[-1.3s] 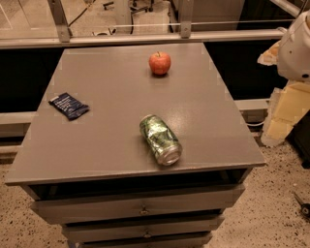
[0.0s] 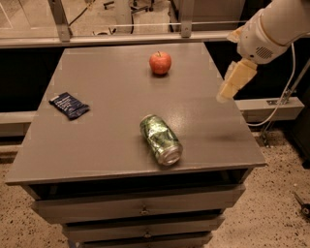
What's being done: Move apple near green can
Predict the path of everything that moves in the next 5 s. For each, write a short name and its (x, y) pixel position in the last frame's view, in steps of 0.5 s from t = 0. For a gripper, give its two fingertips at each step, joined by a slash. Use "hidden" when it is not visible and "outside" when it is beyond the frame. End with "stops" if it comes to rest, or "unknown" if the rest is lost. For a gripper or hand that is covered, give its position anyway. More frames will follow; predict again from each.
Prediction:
red apple: (160, 63) (160, 63) (160, 63) (160, 63) (160, 63) (160, 63) (161, 62) (160, 58) (166, 61) (178, 77) (188, 96)
robot gripper: (221, 99)/(229, 37) (195, 84)/(209, 32) (176, 77)/(195, 34) (162, 75)/(184, 40) (155, 74)/(178, 44) (151, 73)/(173, 46) (153, 69)/(162, 56) (154, 67)/(160, 52) (160, 72)/(164, 53) (175, 90)/(174, 67) (187, 112)/(181, 84)

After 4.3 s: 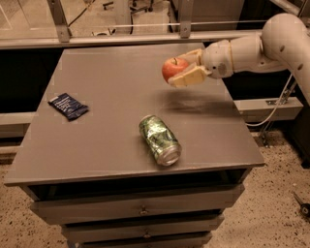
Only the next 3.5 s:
red apple: (175, 71) (185, 90) (186, 107) (185, 121) (185, 131) (185, 135) stops
robot gripper: (171, 83)/(172, 61) (183, 105)/(178, 78) (187, 124)/(178, 93) (188, 139)/(175, 107) (189, 149)/(173, 117) (190, 154)/(173, 120) (201, 164)/(172, 113) (222, 160)/(192, 97)

